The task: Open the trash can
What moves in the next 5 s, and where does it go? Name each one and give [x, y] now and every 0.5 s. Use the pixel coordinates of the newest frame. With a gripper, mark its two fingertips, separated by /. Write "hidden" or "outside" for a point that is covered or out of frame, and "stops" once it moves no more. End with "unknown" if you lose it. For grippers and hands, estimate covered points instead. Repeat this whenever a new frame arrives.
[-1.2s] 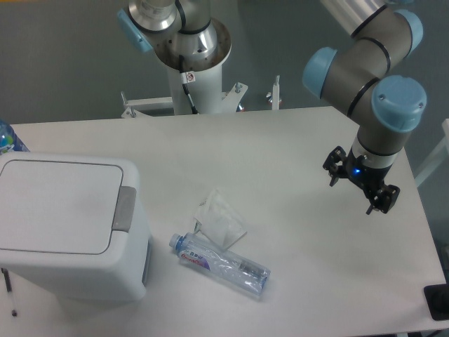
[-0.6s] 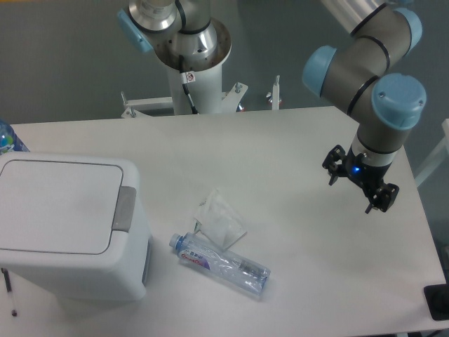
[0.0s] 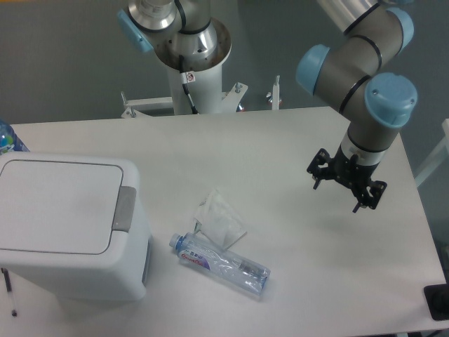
white trash can lid: [59, 206] [59, 206] [59, 206] [59, 206] [59, 206] [59, 206] [59, 206] [59, 206] [29, 189] [3, 183] [3, 188]
gripper: [354, 207]/[317, 187] [338, 220]/[300, 202] [303, 220]/[264, 197] [246, 223]/[206, 197] [231, 208]/[187, 184] [205, 220]/[157, 200] [186, 226]/[135, 209] [181, 228]/[131, 213] [180, 226]/[130, 211] [180, 226]/[130, 211] [190, 234]/[138, 218]

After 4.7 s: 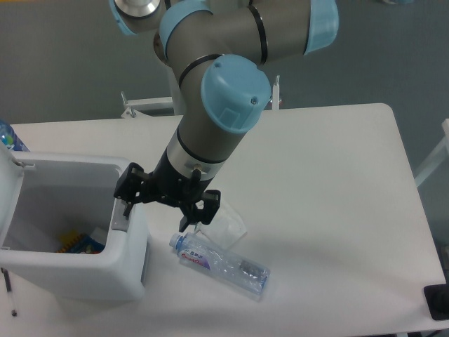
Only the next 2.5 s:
gripper: [180, 226]/[130, 211] [225, 247]/[173, 233] [294, 249]/[245, 234] [342, 233]/[298, 215] [373, 238]/[332, 216] [394, 236]/[357, 209]

